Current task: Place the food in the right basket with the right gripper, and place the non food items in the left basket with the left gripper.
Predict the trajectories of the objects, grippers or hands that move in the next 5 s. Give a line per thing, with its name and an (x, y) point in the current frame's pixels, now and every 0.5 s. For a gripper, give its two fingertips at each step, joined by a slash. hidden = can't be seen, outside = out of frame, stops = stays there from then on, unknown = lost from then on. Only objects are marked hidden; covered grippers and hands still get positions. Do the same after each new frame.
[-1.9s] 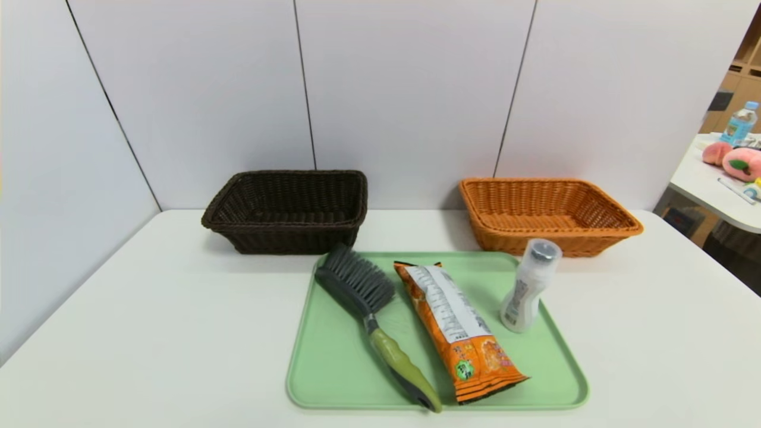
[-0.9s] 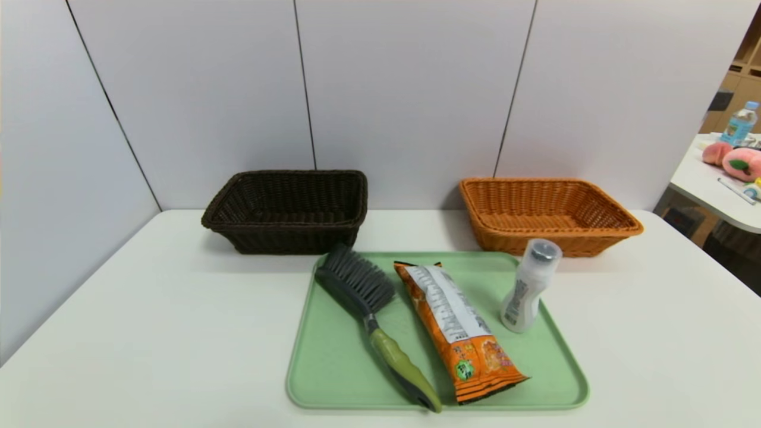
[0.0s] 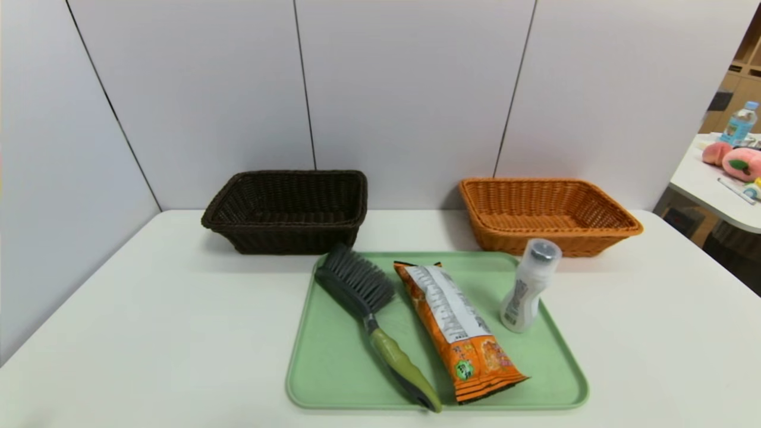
robot's left gripper: outside outside/(71, 340) (78, 263)/(152, 276) (133, 267)/(192, 279) (158, 275)/(209, 289) (169, 279)/(217, 293) (193, 279)/(233, 301) (235, 273)/(263, 309) (247, 279)/(270, 325) (255, 273)/(279, 318) (282, 268)/(304, 316)
robot's right gripper: outside outside (759, 324)/outside (719, 342)/outside (698, 327)/outside (683, 337)/(737, 318) (669, 351)/(721, 333) (642, 316)/(693, 293) (621, 307)/(671, 284) (613, 303)/(662, 281) (600, 314)/(646, 285)

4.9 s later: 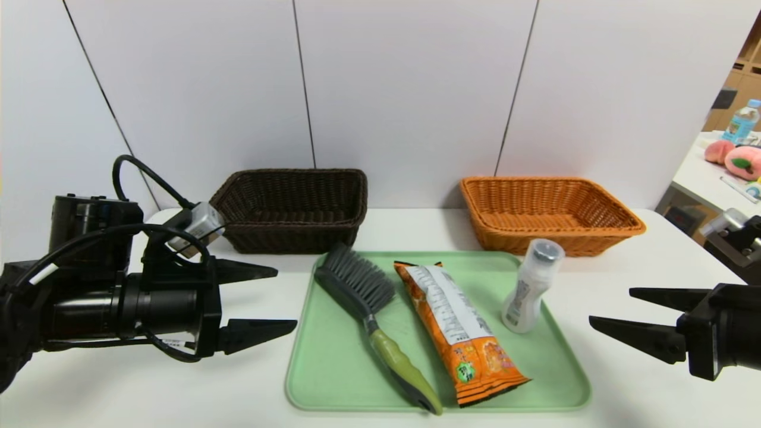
robot's left gripper: (275, 269)/(297, 316) (291, 271)/(312, 320) (298, 269)/(319, 321) (323, 231)/(346, 284) (354, 220)/(371, 279) (362, 254)/(353, 325) (369, 276)/(342, 349) (385, 300)/(348, 367) (399, 306)/(365, 369) stops
robot's right gripper: (604, 312)/(650, 285) (593, 302)/(638, 273) (591, 303)/(636, 275) (590, 304)/(636, 276) (593, 303)/(639, 277) (594, 304)/(640, 278) (594, 306)/(639, 280) (592, 315)/(637, 289) stops

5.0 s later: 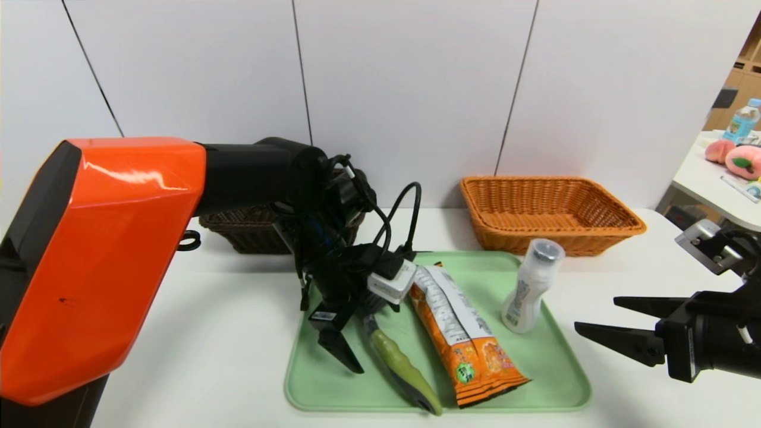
green-handled brush: (373, 320) (373, 320) (373, 320) (373, 320) (373, 320) (373, 322) (371, 321) (366, 317) (362, 314) (360, 297) (360, 275)
robot's left gripper: (400, 309)/(368, 369) (402, 313)/(366, 373) (409, 319)/(375, 382) (413, 322)/(378, 385) (417, 323)/(377, 383) (419, 327)/(379, 388) (406, 348)/(393, 368) (403, 345)/(392, 361) (404, 330)/(393, 347) (412, 297)/(403, 317) (408, 269)/(404, 290)

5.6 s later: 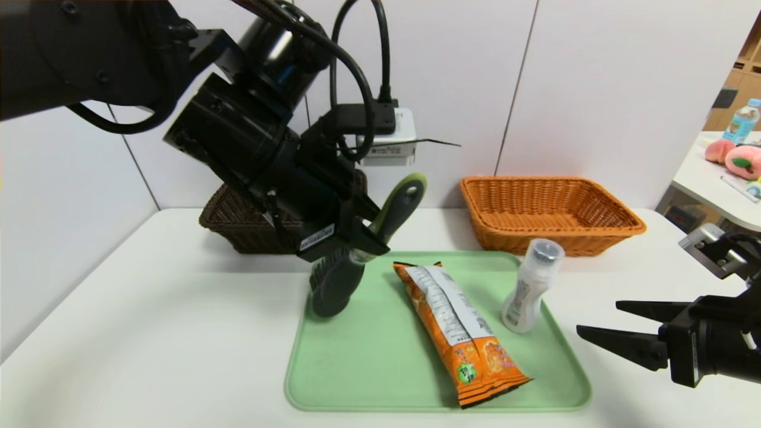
green-handled brush: (359, 250) (335, 204) (282, 151) (272, 125) (256, 133) (266, 166) (278, 179) (281, 181) (281, 183) (283, 185) (290, 193)
robot's left gripper: (394, 221)/(396, 241) (361, 167)/(367, 185) (295, 107)/(303, 123) (280, 76)/(288, 93) (271, 103)/(275, 120) (283, 138)/(287, 153) (306, 152)/(310, 166) (304, 152)/(309, 166) (301, 155)/(306, 168) (301, 161)/(306, 174) (300, 161)/(305, 176)
robot's right gripper: (591, 321)/(636, 298) (591, 325)/(635, 300) (591, 325)/(636, 300) (594, 331)/(639, 306) (595, 337)/(640, 311) (596, 341)/(641, 315) (597, 345)/(642, 319) (600, 350)/(645, 323) stops

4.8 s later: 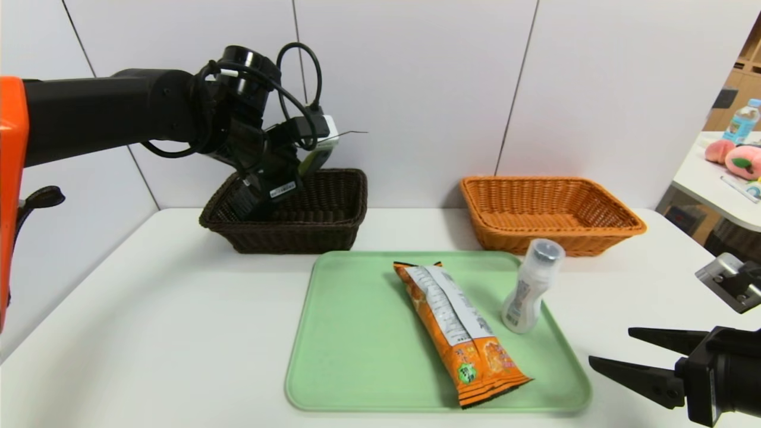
green-handled brush: (283, 185) (300, 202) stops
robot's left gripper: (302, 162)/(306, 175) (297, 154)/(307, 183) (294, 142)/(314, 181) (325, 139)/(361, 178) (352, 167)/(393, 208) (400, 189)/(444, 239) (439, 214)/(481, 269) (478, 222)/(524, 279) (521, 252)/(567, 317) (530, 257)/(573, 320) (539, 253)/(580, 314)
robot's right gripper: (604, 353)/(650, 326) (604, 352)/(650, 325) (606, 353)/(651, 326) (611, 352)/(657, 324) (617, 348)/(664, 321) (617, 348)/(665, 321) (623, 347)/(672, 323) (629, 351)/(680, 328) (631, 345)/(682, 322) (635, 346)/(687, 322) (636, 348)/(688, 325)

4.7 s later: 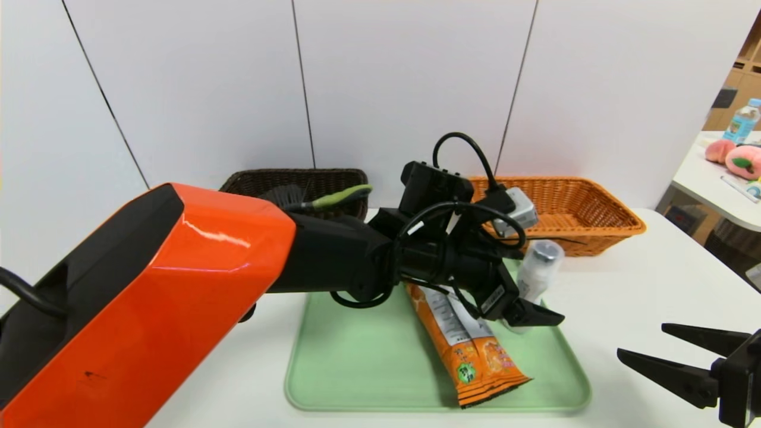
small white bottle: (530, 285) (530, 285) (530, 285) (533, 287) (535, 289) (538, 270) (502, 215) (412, 149) (335, 136) (301, 153) (287, 172)
robot's left gripper: (534, 255)/(576, 317) (540, 260)/(580, 321) (544, 261)/(584, 322) (554, 271)/(580, 309) (560, 277)/(576, 302) (565, 258)/(583, 283) (535, 200)/(554, 221) (434, 125)/(450, 137) (335, 113)/(349, 120) (306, 131)/(319, 137) (294, 153)/(306, 159)

